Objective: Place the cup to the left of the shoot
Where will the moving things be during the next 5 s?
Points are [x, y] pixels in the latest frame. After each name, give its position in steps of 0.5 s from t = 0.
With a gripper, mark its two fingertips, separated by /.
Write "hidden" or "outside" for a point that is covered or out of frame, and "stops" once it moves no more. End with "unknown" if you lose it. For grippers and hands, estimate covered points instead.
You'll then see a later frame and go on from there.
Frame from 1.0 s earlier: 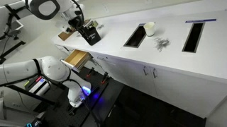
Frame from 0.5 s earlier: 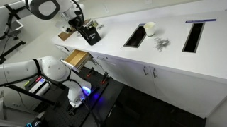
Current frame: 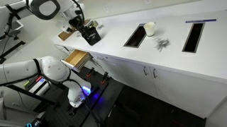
white paper cup: [150, 29] [150, 29] [150, 29] [150, 29] [150, 29] [150, 29] [150, 29] [150, 29] [149, 29] [146, 28] [139, 29]
gripper: [92, 38]/[85, 35] [102, 33]/[95, 31] [122, 25]/[115, 25] [126, 24]/[119, 25] [131, 24]/[123, 24] [141, 21]/[133, 22] [145, 22]/[137, 23] [149, 24]/[141, 25] [148, 26]/[144, 27] [146, 26]/[146, 26] [142, 25]/[142, 25]

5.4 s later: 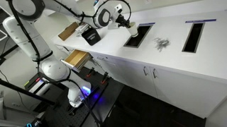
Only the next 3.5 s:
white paper cup: [133, 30] [120, 29] [112, 30] [109, 34] [109, 36] stops
gripper: [130, 27]/[130, 27] [117, 26]/[117, 26] [107, 29]/[107, 29] [106, 33]/[106, 33] [106, 34]/[106, 34] [108, 34]/[106, 34] [107, 30]/[102, 32] [101, 29]/[96, 31]

